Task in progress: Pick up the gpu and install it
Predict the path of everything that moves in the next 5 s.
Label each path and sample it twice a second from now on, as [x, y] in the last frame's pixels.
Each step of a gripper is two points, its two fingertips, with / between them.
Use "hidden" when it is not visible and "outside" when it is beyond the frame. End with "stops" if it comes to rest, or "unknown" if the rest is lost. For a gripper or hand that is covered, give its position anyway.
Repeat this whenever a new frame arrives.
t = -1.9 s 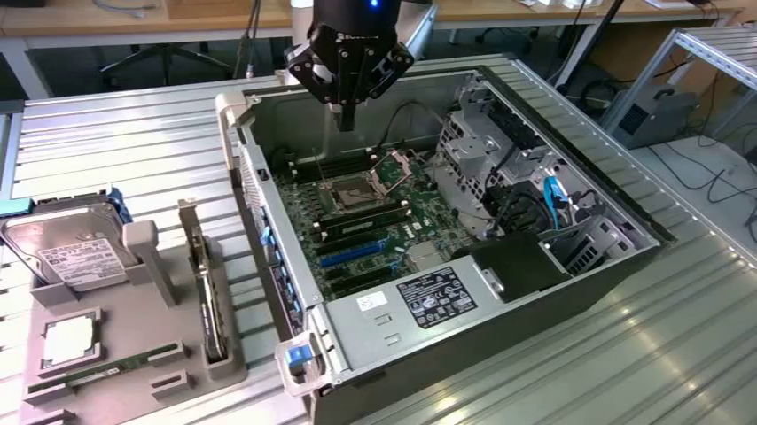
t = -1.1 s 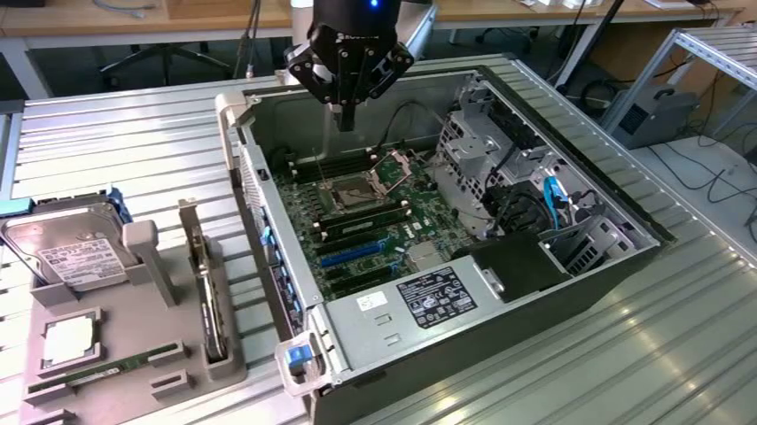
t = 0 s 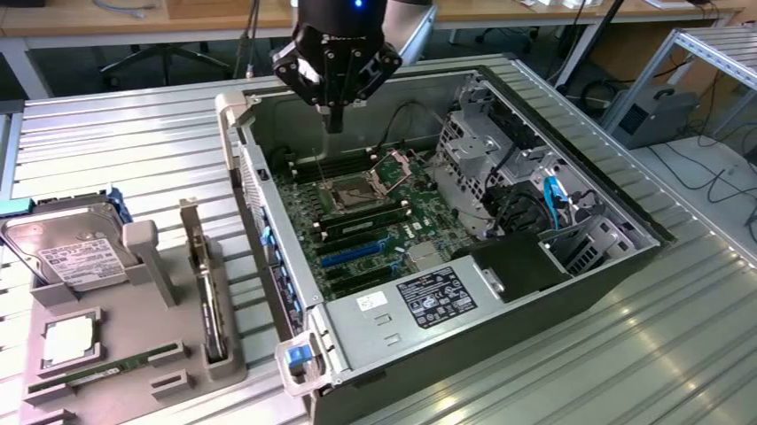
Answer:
black two-finger gripper: [330, 131]/[338, 131] [303, 136]/[311, 136] [275, 141]/[284, 141] [248, 145]/[257, 145] [223, 150]/[232, 150] [200, 154]/[210, 153] [180, 157]/[191, 156] [175, 158]/[186, 157] [170, 159]/[182, 158] [171, 165]/[183, 164] [172, 173]/[184, 172]

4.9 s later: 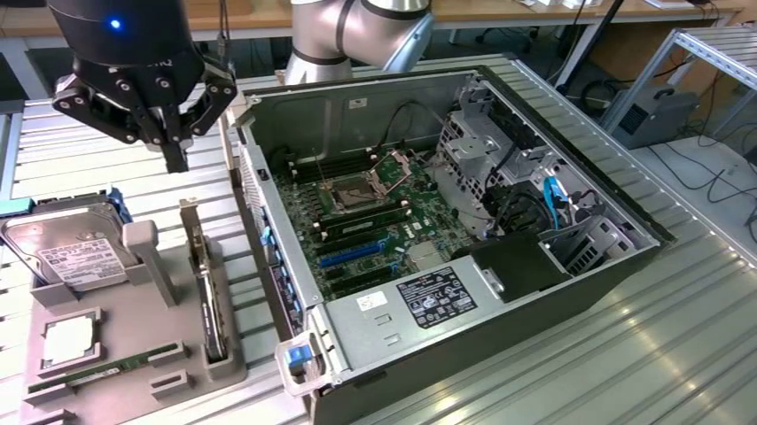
black two-finger gripper: [172, 171]/[183, 170] [174, 182]/[185, 181] [176, 193]/[188, 192] [177, 204]/[189, 203] [173, 217]/[185, 215] [169, 229]/[182, 227] [167, 234]/[181, 231] [164, 235]/[182, 231] [162, 235]/[183, 231] [159, 236]/[183, 231] [152, 239]/[191, 231]

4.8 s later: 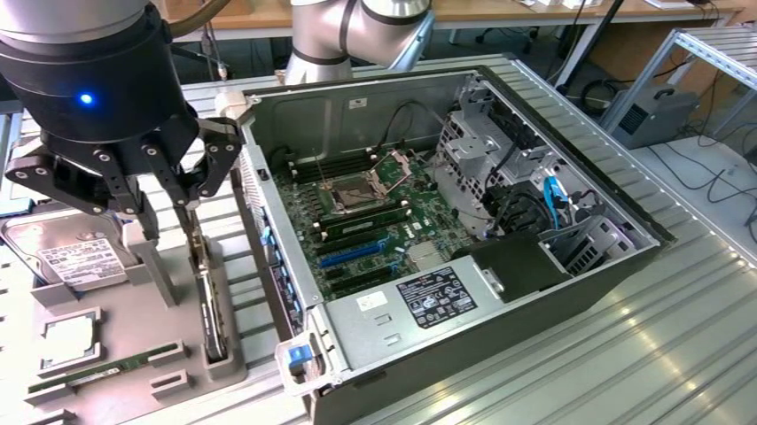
black two-finger gripper: [151, 238]/[190, 230] [152, 241]/[192, 233] [155, 249]/[194, 240] [160, 260]/[196, 251] [163, 267]/[199, 259] [167, 275]/[201, 267] [170, 282]/[203, 275] [173, 287]/[206, 279] [176, 291]/[209, 282] stops

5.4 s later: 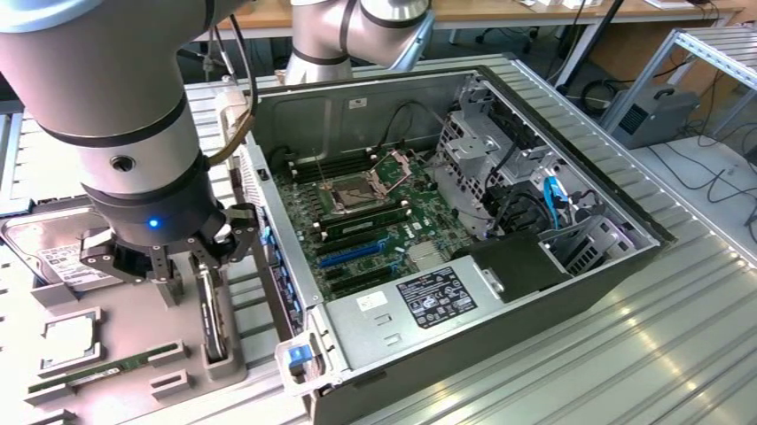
black two-finger gripper: [181, 294]/[215, 286] [181, 297]/[217, 288] [182, 300]/[218, 292] [183, 305]/[220, 297] [186, 312]/[223, 303] stops

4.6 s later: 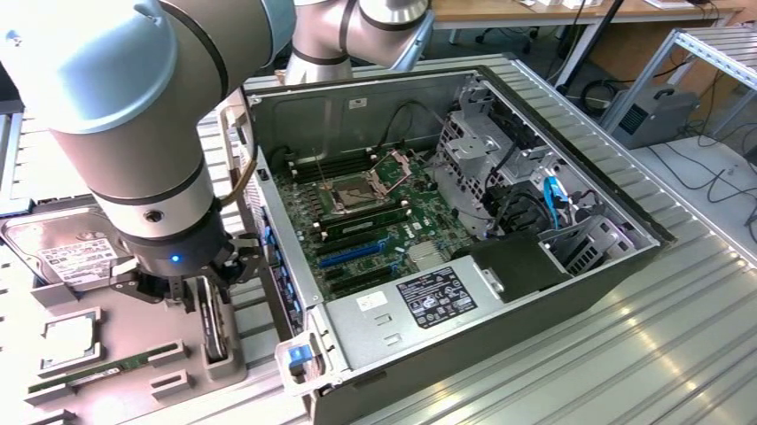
graphics card: [206, 289] [206, 289] [206, 289] [206, 289] [205, 289] [205, 289] [206, 289] [206, 289] [205, 286] [202, 279] [197, 268]
black two-finger gripper: [190, 312]/[226, 302] [190, 313]/[226, 304] [190, 314]/[226, 305] [190, 314]/[226, 305] [194, 313]/[222, 307] [198, 313]/[219, 308] [199, 313]/[219, 308] [199, 313]/[219, 308] [197, 310]/[218, 305] [194, 303]/[216, 298] [189, 292]/[213, 288]

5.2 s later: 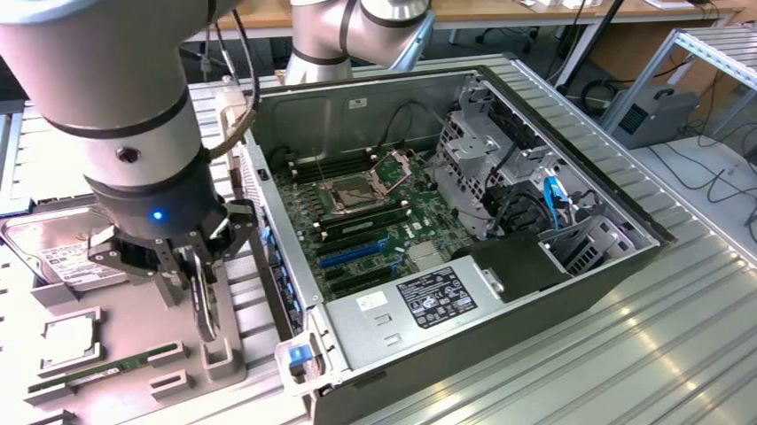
graphics card: [195, 263] [187, 243] [180, 226] [172, 198] [165, 180] [161, 166] [159, 161] [164, 156] [185, 152] [209, 146] [239, 141]
black two-finger gripper: [187, 288]/[212, 283] [177, 265]/[203, 260] [168, 247]/[196, 241] [155, 216]/[188, 210] [145, 194]/[180, 188] [138, 181]/[176, 175] [136, 175]/[174, 170] [142, 171]/[179, 165] [166, 167]/[202, 161] [192, 163]/[226, 157] [222, 157]/[255, 152]

